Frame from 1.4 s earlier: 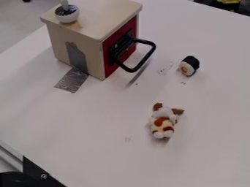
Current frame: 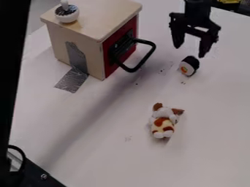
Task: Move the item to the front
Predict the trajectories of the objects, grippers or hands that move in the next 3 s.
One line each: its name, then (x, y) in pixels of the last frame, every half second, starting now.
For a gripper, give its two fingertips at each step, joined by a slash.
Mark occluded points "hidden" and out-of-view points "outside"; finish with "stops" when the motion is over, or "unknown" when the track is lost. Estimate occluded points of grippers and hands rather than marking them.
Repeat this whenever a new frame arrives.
toy sushi roll: (189, 66) (191, 67) (177, 56) (131, 60) (62, 87) (34, 104) (33, 112)
black robot gripper: (177, 48)/(201, 57) (179, 66)/(199, 74) (166, 61)/(184, 67) (122, 64)/(138, 72) (55, 90)/(69, 100) (23, 101)/(41, 114) (16, 101)/(40, 118)

